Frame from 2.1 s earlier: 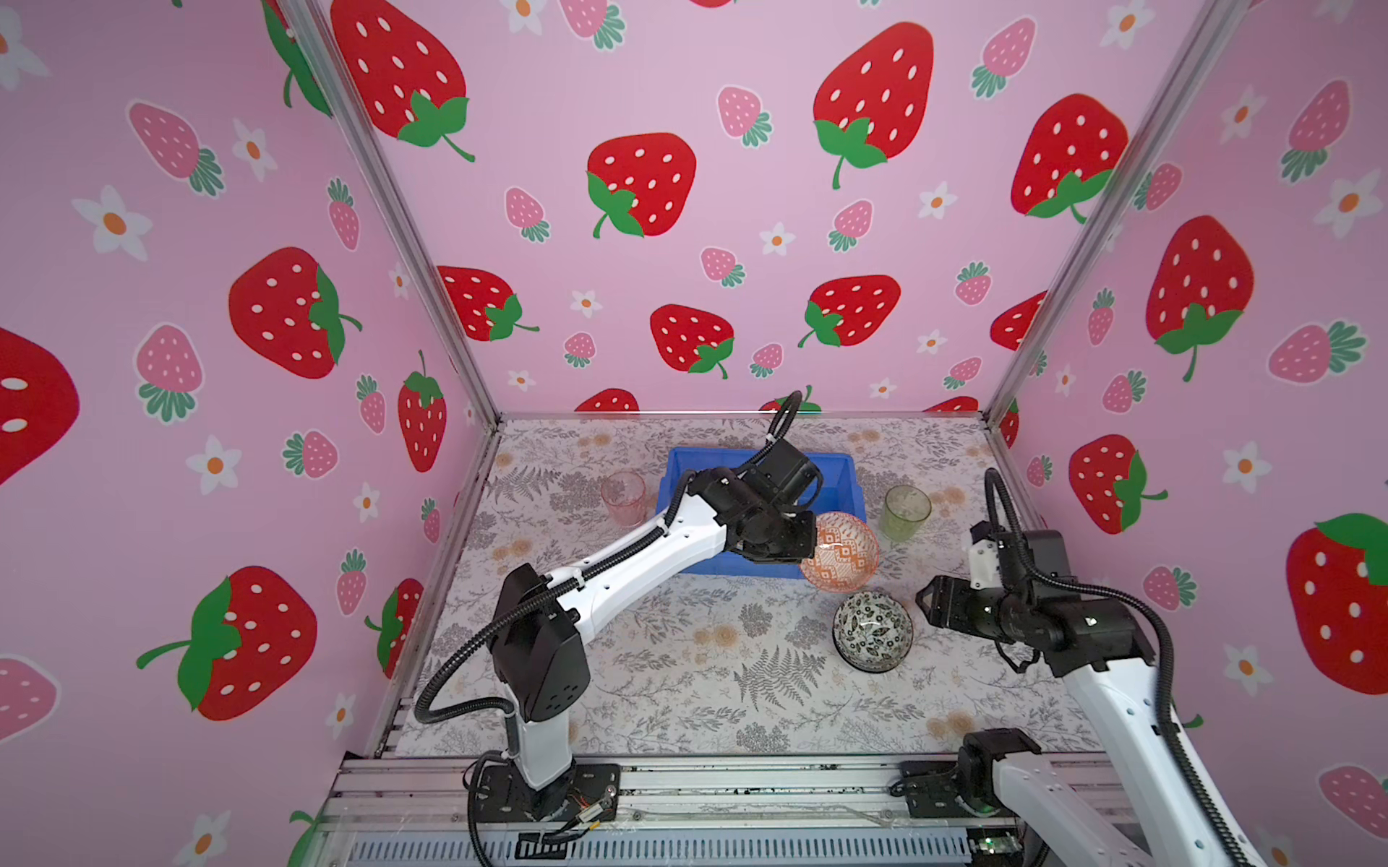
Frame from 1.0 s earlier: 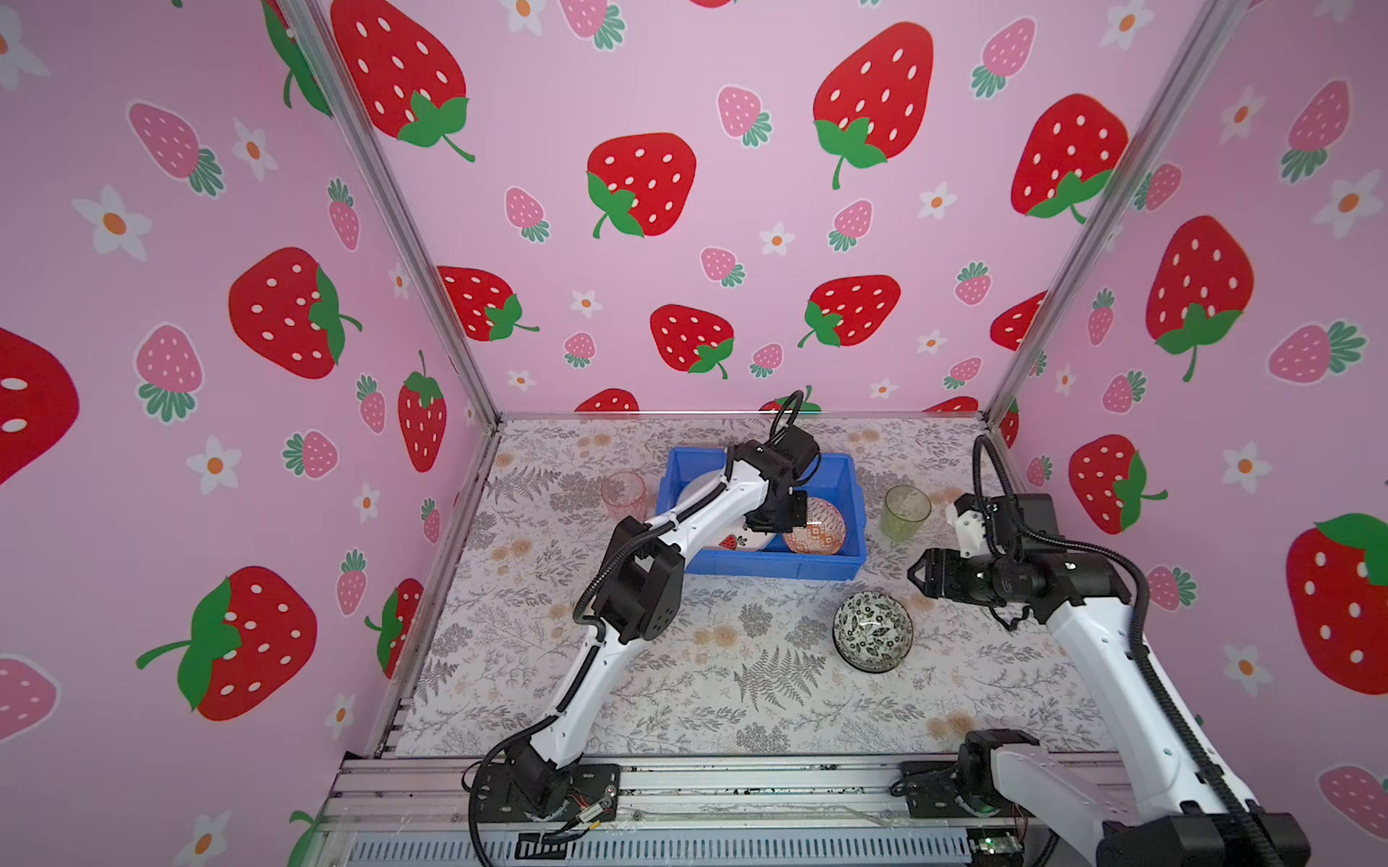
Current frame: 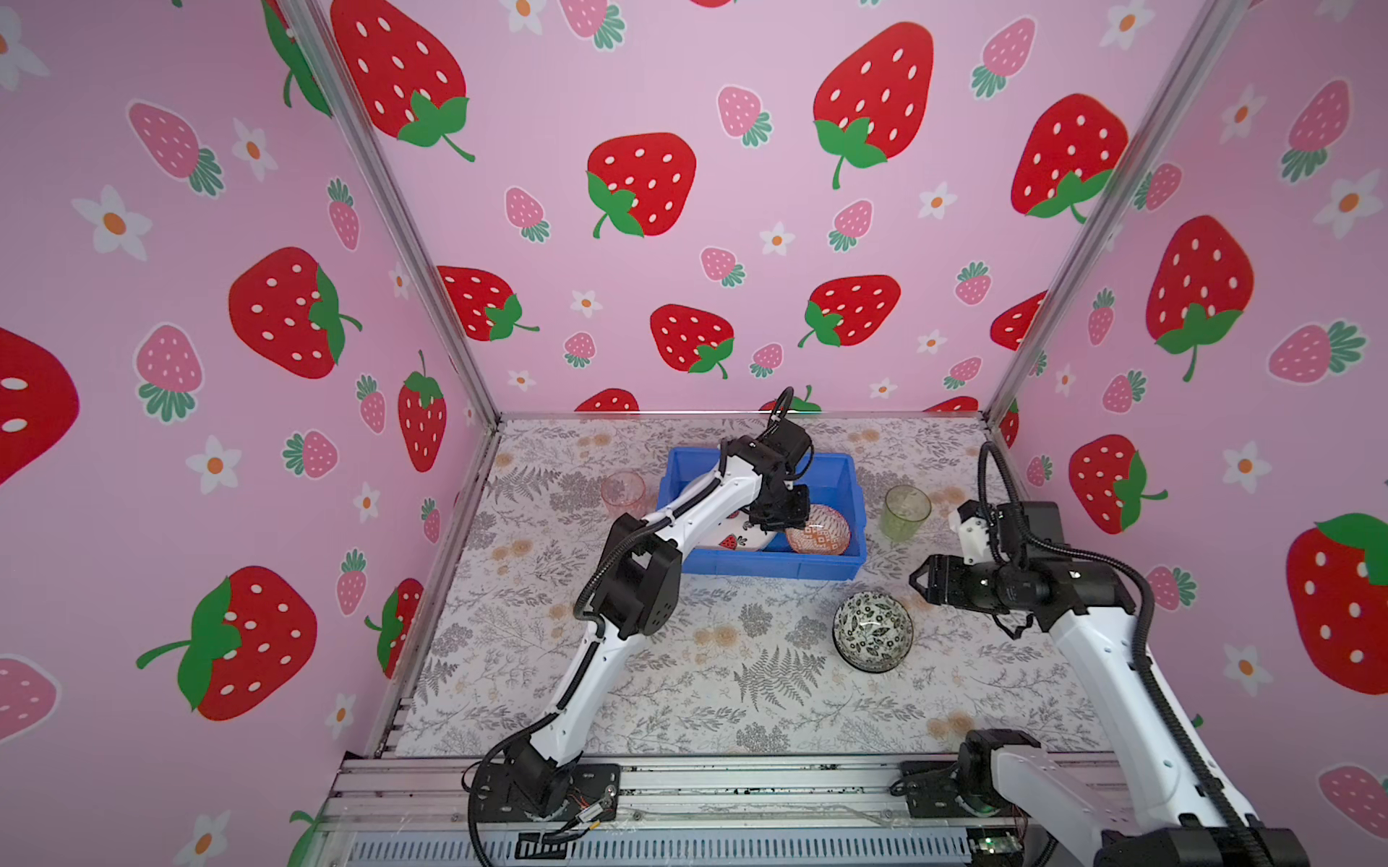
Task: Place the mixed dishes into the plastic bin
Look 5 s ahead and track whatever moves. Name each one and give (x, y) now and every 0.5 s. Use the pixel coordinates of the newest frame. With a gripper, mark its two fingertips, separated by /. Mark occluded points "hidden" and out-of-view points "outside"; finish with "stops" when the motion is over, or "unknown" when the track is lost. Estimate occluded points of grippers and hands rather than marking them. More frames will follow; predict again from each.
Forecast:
left gripper: (805, 520)/(776, 527) (812, 494)/(782, 500) (797, 501)/(769, 507) (779, 514)/(753, 520) (780, 515)/(754, 523) (782, 517)/(756, 525) (785, 518)/(759, 527) (786, 521)/(760, 529) (786, 531)/(760, 538) (792, 544)/(766, 550) (802, 554)/(776, 560)
right gripper: (909, 579)/(926, 598) (920, 582)/(935, 602) (910, 599)/(924, 618) (896, 618)/(909, 635) (895, 618)/(907, 633) stops

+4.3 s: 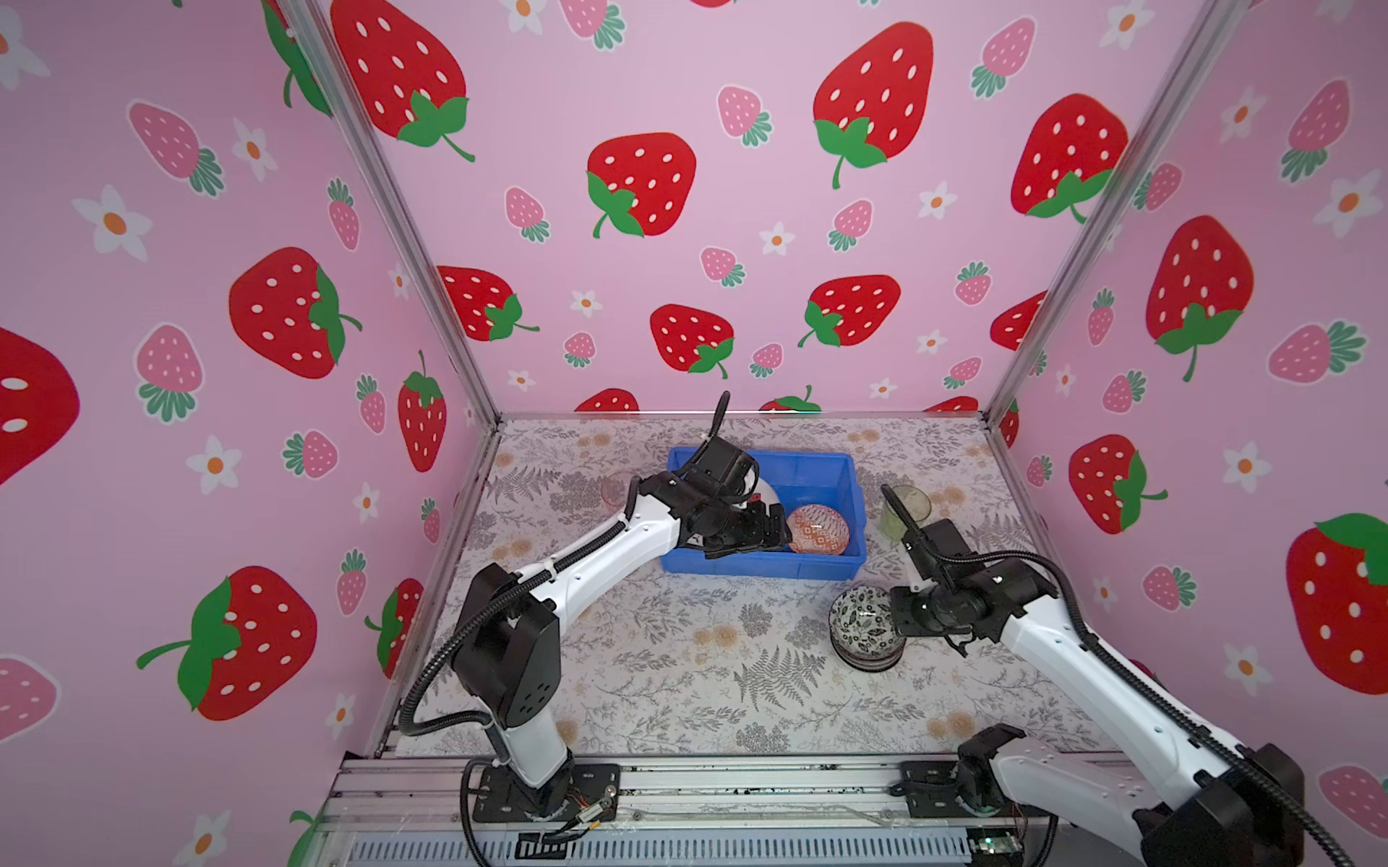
black and white leaf-patterned bowl: (865, 620) (865, 619) (865, 618) (865, 618) (865, 610) (865, 605) (863, 605) (861, 605) (859, 605) (856, 596) (841, 557)
left gripper: (787, 540)/(761, 546) (798, 550)/(772, 556) (809, 560)/(783, 566) (820, 570)/(794, 577) (835, 599)/(811, 604) (845, 617)/(825, 622) (841, 607)/(826, 613) (838, 604)/(826, 609) (835, 600)/(826, 605) (832, 590)/(823, 595) (818, 554)/(809, 558)
right gripper: (891, 618)/(900, 626) (892, 616)/(901, 625) (893, 615)/(901, 624) (894, 613)/(902, 622) (894, 606)/(902, 615) (894, 600)/(902, 609) (894, 600)/(900, 609) (892, 600)/(901, 611) (891, 600)/(902, 613) (890, 582)/(907, 603) (893, 560)/(910, 581)

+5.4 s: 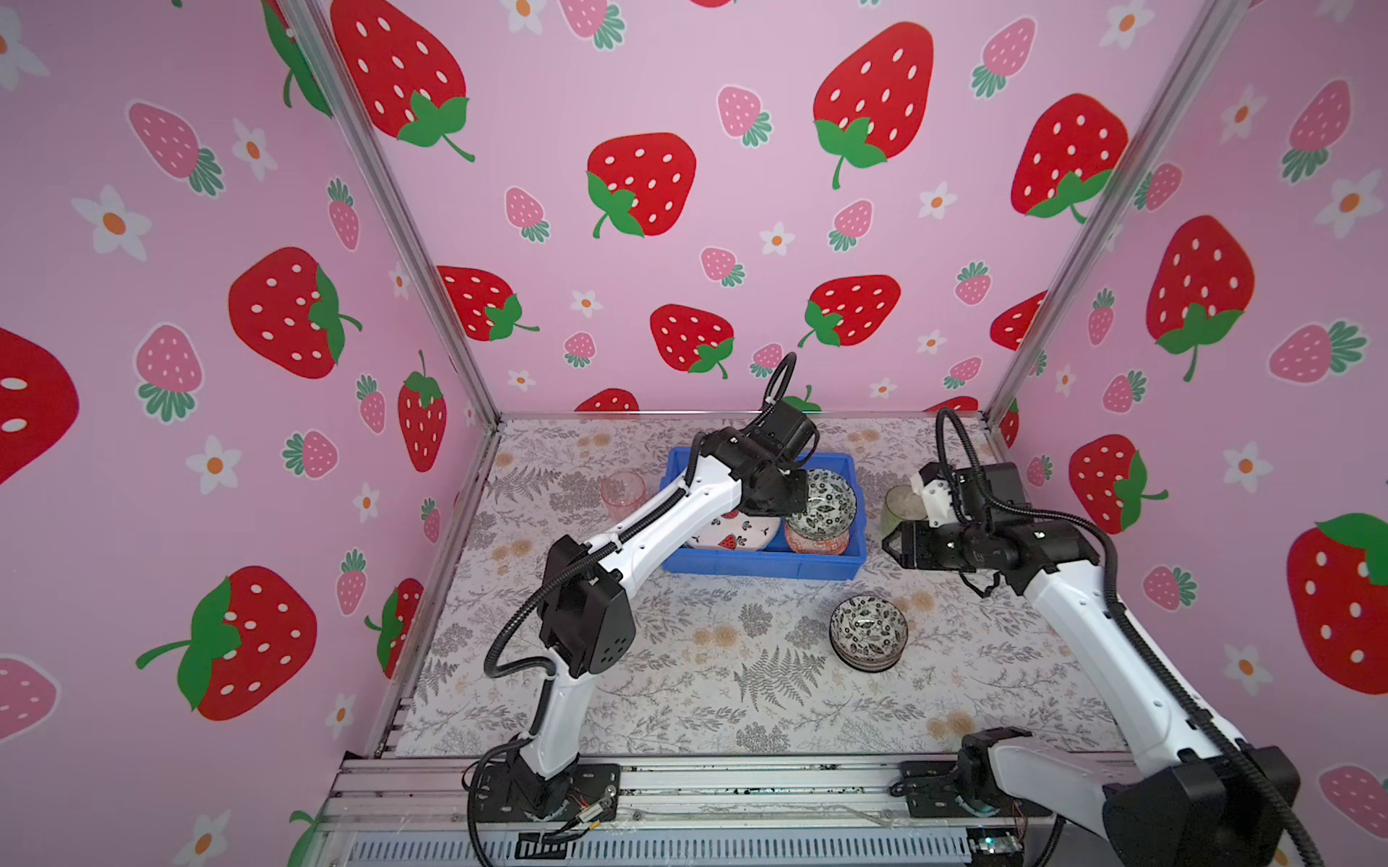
black and white leaf-patterned bowl: (820, 503) (809, 516) (810, 519) (810, 523) stops
left gripper: (800, 505)/(792, 509) (789, 514)/(781, 518) (791, 515)/(781, 520) (792, 517)/(781, 522) (794, 518)/(781, 525) (807, 514)/(779, 520) (811, 494)/(781, 501) (718, 477)/(692, 486) (674, 488)/(648, 495) stops
right gripper: (881, 544)/(900, 564) (878, 542)/(898, 564) (877, 549)/(896, 571) (875, 556)/(895, 578) (874, 564)/(894, 585) (876, 566)/(896, 590) (881, 577)/(900, 598) (881, 594)/(900, 616) (877, 610)/(896, 630) (886, 619)/(901, 635) (891, 622)/(902, 633)

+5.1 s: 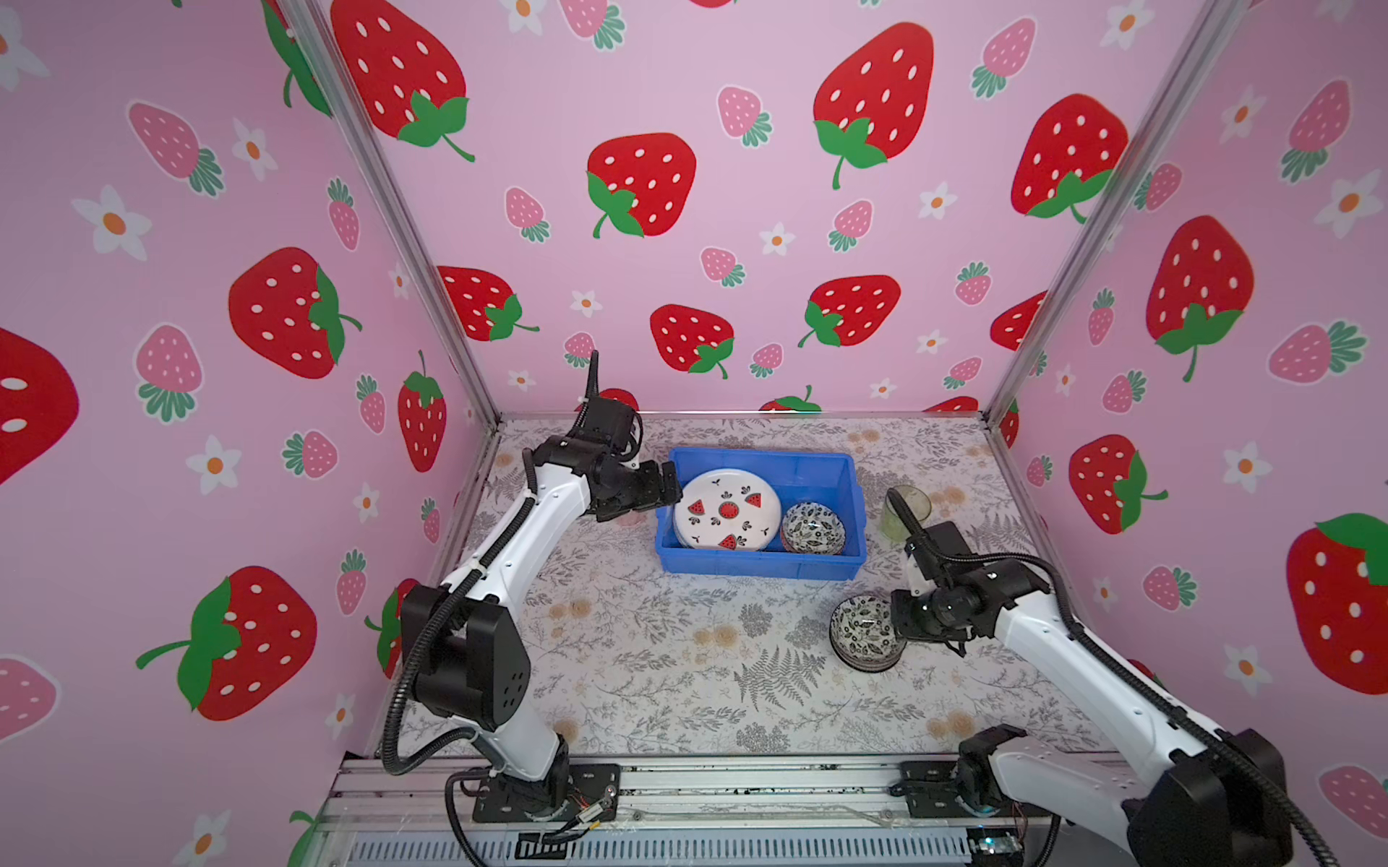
black and white leaf-patterned bowl: (867, 631) (867, 631) (867, 631) (869, 624) (855, 609) (818, 582) (773, 568) (757, 570) (760, 572) (773, 554) (793, 527)
left gripper: (679, 496)/(651, 505) (681, 496)/(653, 505) (685, 496)/(657, 505) (700, 511)/(673, 520) (726, 532)/(702, 540) (770, 560)/(748, 569) (756, 576)/(737, 584) (734, 573)/(725, 579) (738, 573)/(729, 579) (751, 554)/(743, 559) (771, 526)/(762, 531)
right gripper: (891, 622)/(902, 633) (894, 622)/(902, 631) (891, 622)/(902, 631) (894, 618)/(904, 627) (881, 603)/(889, 611) (843, 572)/(851, 579) (794, 555)/(803, 561) (778, 555)/(788, 563) (777, 556)/(793, 568) (800, 556)/(818, 574) (837, 561)/(854, 584)

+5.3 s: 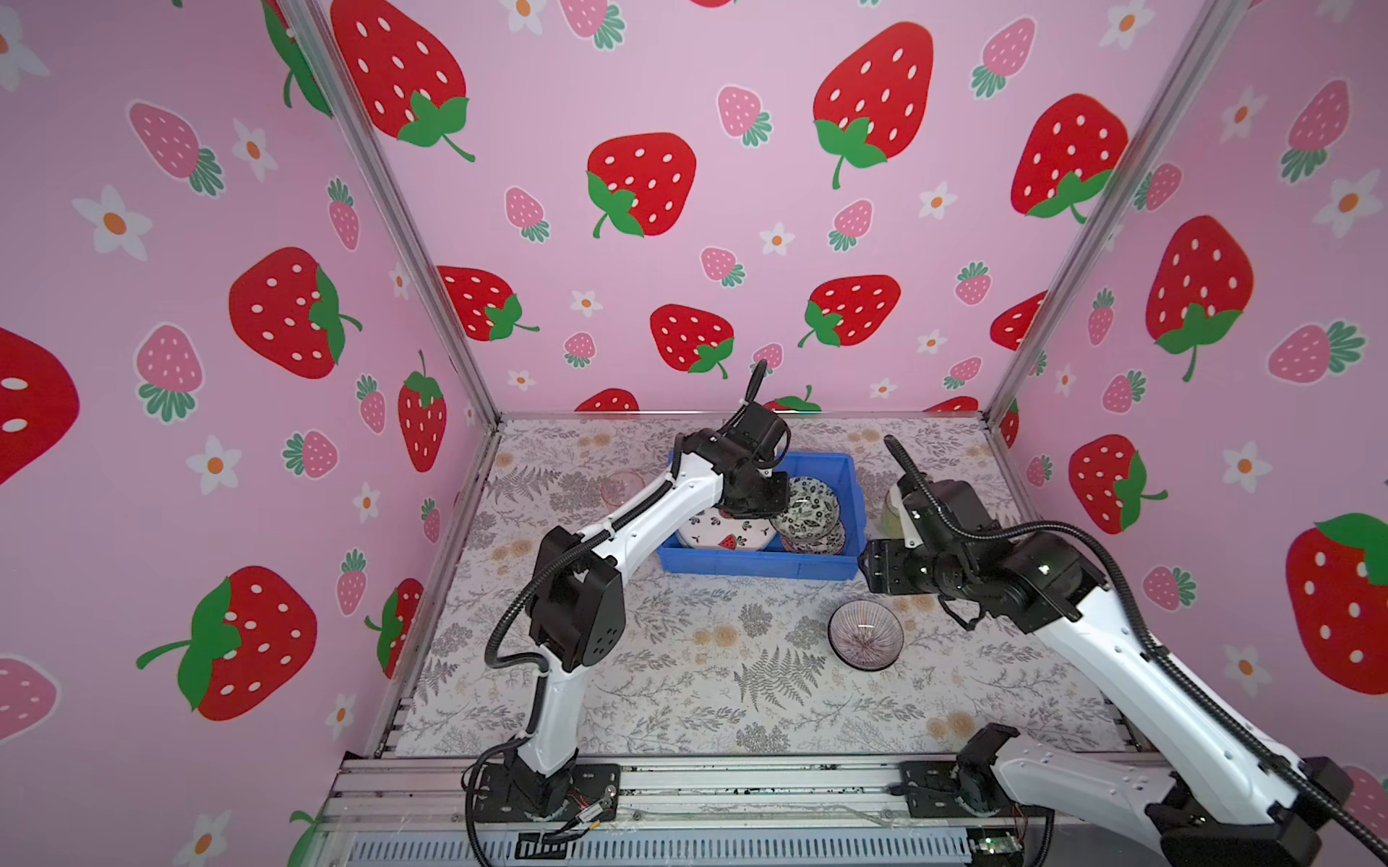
left gripper: (783, 509)/(774, 514) (790, 508)/(782, 513) (790, 514)/(782, 518) (797, 516)/(781, 520) (810, 514)/(782, 520) (816, 509)/(784, 515) (817, 500)/(785, 507) (818, 508)/(785, 514) (819, 514)/(787, 520) (810, 512)/(780, 519) (767, 524)/(740, 530)
right gripper: (859, 564)/(876, 590) (900, 588)/(915, 619) (911, 600)/(925, 631) (908, 603)/(921, 633) (905, 603)/(918, 633) (902, 601)/(916, 631) (899, 599)/(913, 629) (899, 600)/(913, 629) (900, 600)/(913, 629) (890, 608)/(904, 631) (880, 614)/(897, 633)

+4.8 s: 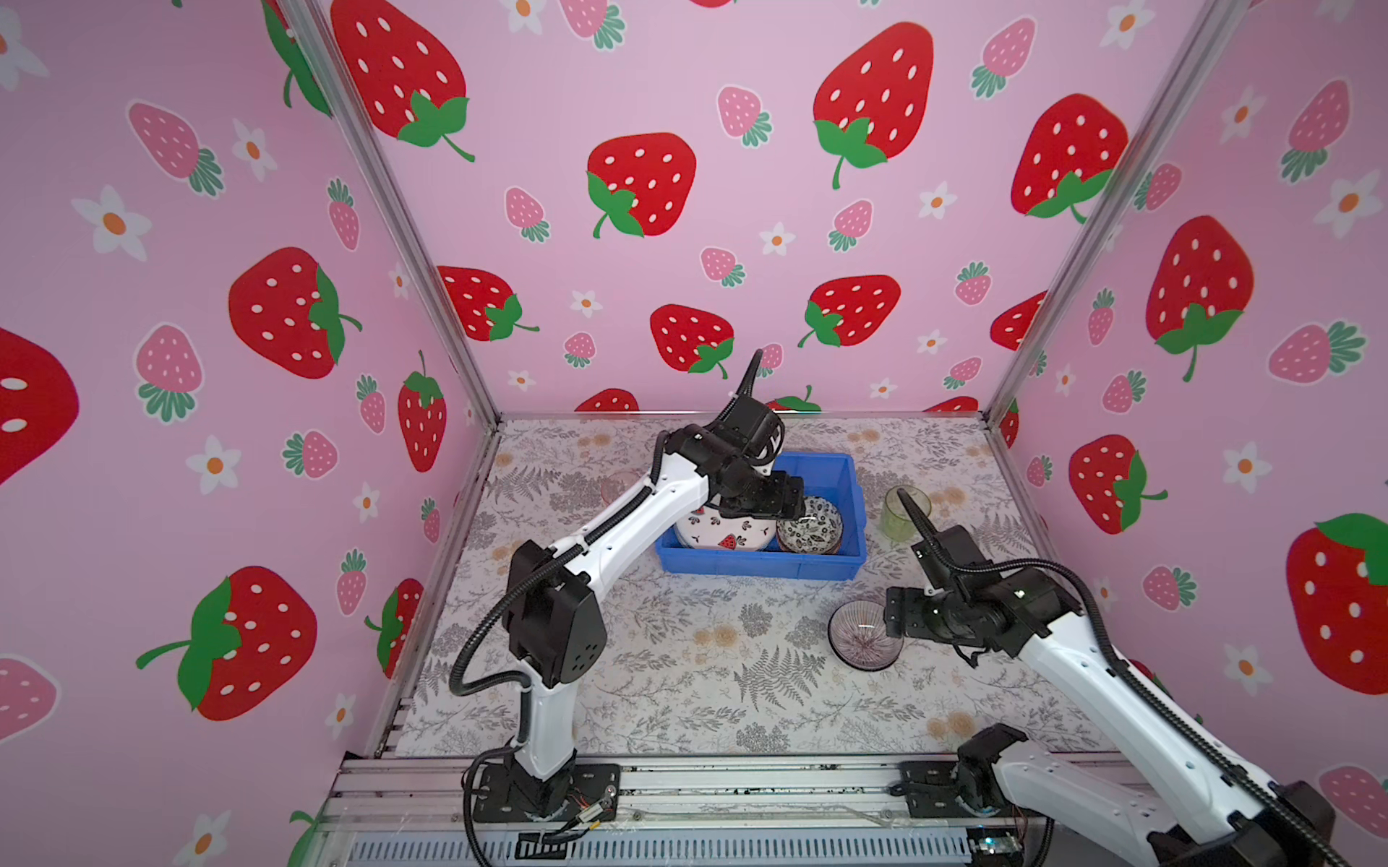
purple striped bowl: (865, 633) (865, 633) (865, 633) (860, 630) (855, 624) (853, 617) (851, 610) stops
left gripper: (802, 512)/(774, 518) (714, 542)/(687, 548) (698, 549)/(672, 558) (700, 547)/(674, 556) (728, 557)/(703, 565) (770, 574)/(746, 581) (812, 591)/(789, 598) (826, 598)/(811, 604) stops
right gripper: (883, 613)/(898, 633) (876, 616)/(896, 633) (882, 621)/(897, 633) (885, 627)/(895, 634) (884, 623)/(892, 630) (881, 615)/(890, 621) (879, 606)/(888, 613) (876, 598)/(885, 605) (876, 597)/(886, 607) (874, 591)/(890, 607) (863, 575)/(880, 594)

